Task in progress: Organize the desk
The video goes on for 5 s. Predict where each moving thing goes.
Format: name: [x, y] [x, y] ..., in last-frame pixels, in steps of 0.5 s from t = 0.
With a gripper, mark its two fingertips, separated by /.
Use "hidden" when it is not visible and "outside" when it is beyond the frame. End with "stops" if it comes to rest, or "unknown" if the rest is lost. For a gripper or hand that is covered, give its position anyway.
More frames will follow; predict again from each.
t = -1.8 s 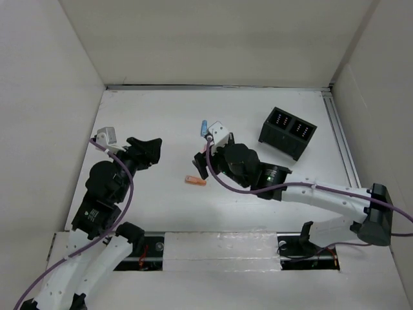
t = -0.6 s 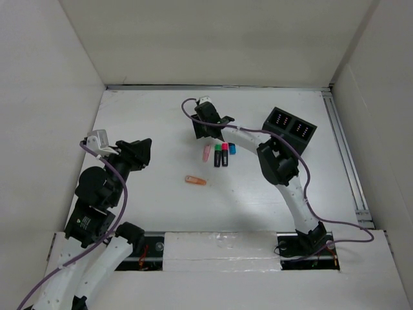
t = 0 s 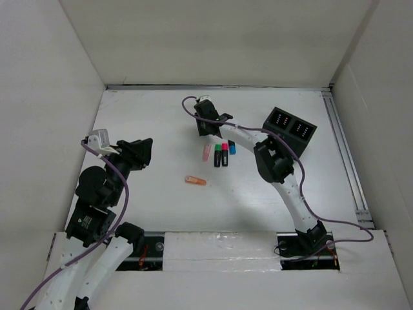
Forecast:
pink utility cutter: [206, 153] [206, 153] [206, 153] [206, 153] hidden hidden hidden [208, 151] [229, 143] [253, 134] [276, 125]
robot's left gripper: [141, 140]/[150, 138] [142, 140]/[152, 138] [148, 138]/[158, 137] stops
robot's right gripper: [202, 131]/[206, 130] [214, 119]/[219, 119] [277, 110]/[281, 111] [278, 119]/[282, 120] [275, 115]/[281, 117] [219, 148]/[221, 147] [202, 153]/[211, 150] [202, 152]/[212, 149] [209, 149]/[212, 148] [276, 105]/[280, 106] [276, 116]/[282, 119]

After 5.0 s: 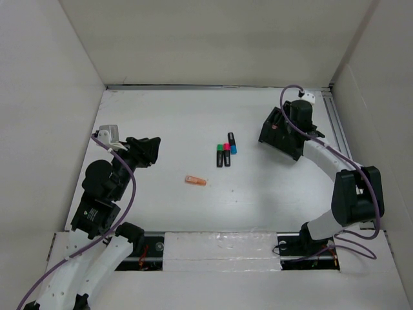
orange utility cutter: [196, 181] [196, 181] [196, 181] [194, 181] [192, 180] [254, 109] [272, 116] hidden [275, 124] stops
robot's right gripper: [276, 116]/[282, 119] [264, 115]/[264, 115] [201, 182]/[210, 175] [195, 191]/[203, 181] [188, 180]/[191, 177] [244, 111]/[248, 111] [281, 109]/[285, 110] [272, 114]/[284, 118] [243, 139]/[244, 139] [231, 150]/[239, 150] [225, 142]/[233, 141]

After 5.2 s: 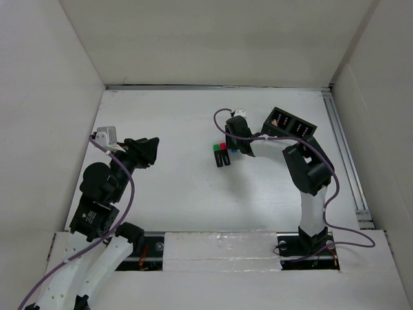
pink-capped highlighter: [225, 154] [225, 154] [225, 154] [225, 154] [225, 154] [225, 154] [225, 154] [225, 154] [241, 141] [303, 107] hidden
robot's right gripper: [229, 143]/[236, 142] [235, 137]/[239, 137] [297, 113]/[302, 115] [300, 121]/[305, 123] [296, 121]/[303, 126] [237, 144]/[242, 144] [220, 151]/[228, 149] [222, 153]/[227, 152] [228, 140]/[233, 140] [301, 112]/[305, 115] [308, 119]/[312, 122]

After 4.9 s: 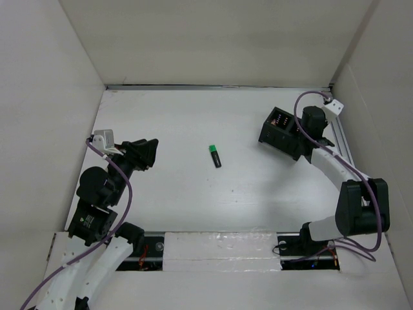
pink-capped highlighter: hidden hidden hidden [303, 136] [303, 136] hidden [308, 138] hidden hidden [313, 138] [310, 139]
green-capped highlighter: [215, 156] [215, 156] [215, 156] [215, 156] [217, 156] hidden hidden hidden hidden hidden [304, 135]
robot's left gripper: [145, 139]/[156, 139] [146, 139]/[156, 139] [146, 139]/[156, 138] [145, 139]/[156, 138] [145, 139]/[156, 138] [145, 139]/[156, 138] [145, 139]/[156, 138] [147, 139]/[157, 138] [147, 139]/[158, 138] [145, 138]/[161, 138] [153, 138]/[175, 138]
robot's right gripper: [308, 119]/[312, 122] [299, 120]/[305, 124] [271, 115]/[271, 115] [214, 156]/[227, 153] [212, 150]/[217, 148] [238, 133]/[242, 133] [310, 108]/[313, 111] [320, 114]/[324, 117] [312, 117]/[316, 120] [297, 113]/[311, 122] [232, 134]/[232, 134]

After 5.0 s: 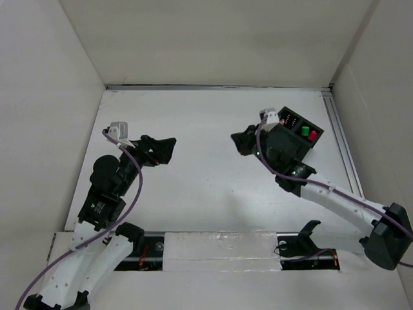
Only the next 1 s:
robot's left gripper: [153, 138]/[175, 138] [163, 140]/[182, 139] [163, 137]/[182, 136]
robot's right gripper: [231, 134]/[232, 134] [225, 166]/[230, 164] [221, 175]/[226, 172]

